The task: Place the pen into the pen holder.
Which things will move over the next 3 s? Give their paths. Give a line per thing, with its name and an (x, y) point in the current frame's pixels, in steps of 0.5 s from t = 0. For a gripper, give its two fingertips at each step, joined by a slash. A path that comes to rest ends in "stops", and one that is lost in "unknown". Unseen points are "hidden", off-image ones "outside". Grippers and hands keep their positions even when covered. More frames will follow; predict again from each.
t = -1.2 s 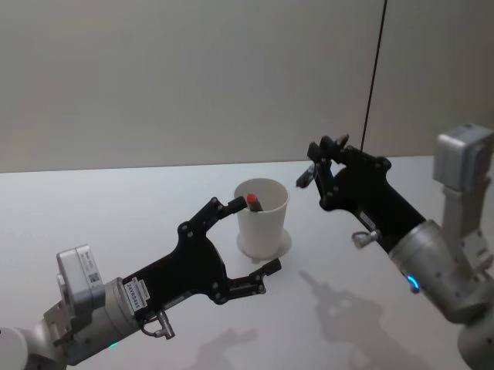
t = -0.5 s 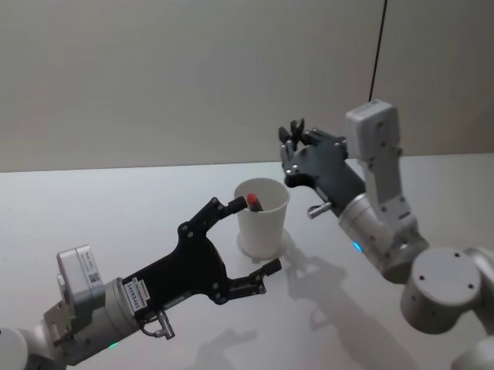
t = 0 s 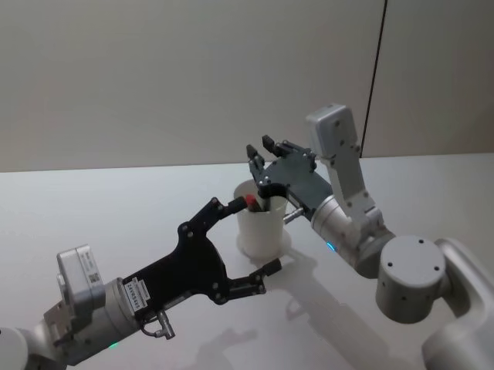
black pen: (266, 210) (265, 221) (264, 225) stops
robot's right gripper: (250, 150)/(262, 143) (234, 158)/(265, 139) (229, 159)/(272, 133) (238, 146)/(284, 120) (276, 136)/(328, 109) (321, 144)/(378, 120) (344, 152)/(403, 130)

